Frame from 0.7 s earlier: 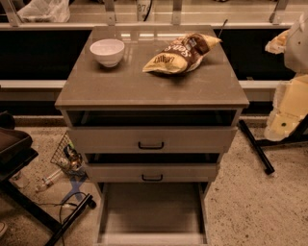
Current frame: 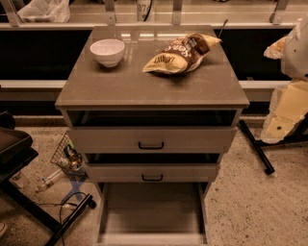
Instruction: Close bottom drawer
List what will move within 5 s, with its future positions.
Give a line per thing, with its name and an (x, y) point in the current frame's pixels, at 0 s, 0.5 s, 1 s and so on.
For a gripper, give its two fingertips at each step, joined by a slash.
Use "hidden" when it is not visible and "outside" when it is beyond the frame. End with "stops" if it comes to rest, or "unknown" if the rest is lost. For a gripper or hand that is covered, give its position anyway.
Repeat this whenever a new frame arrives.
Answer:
white gripper with yellow fingers: (264, 54)/(267, 140) (261, 93)/(260, 171) (253, 134)/(249, 183) (245, 166)/(242, 184) (243, 178)/(242, 184) (238, 194)/(237, 200) (233, 209)/(231, 216) (231, 221)/(231, 228) outside outside outside

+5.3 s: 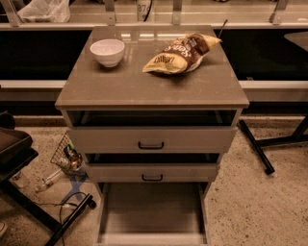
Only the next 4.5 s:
gray drawer with black handle: (152, 216) (152, 216) (152, 214) (152, 209) (152, 204) (152, 202) (152, 201) (152, 198) (153, 192) (153, 192)
white gripper with yellow fingers: outside outside outside (169, 242)/(168, 244) (163, 237)/(163, 241) (160, 232)/(160, 236) (160, 227)/(160, 230) (161, 220)/(161, 224) (164, 211)/(164, 214) (162, 206)/(162, 209)

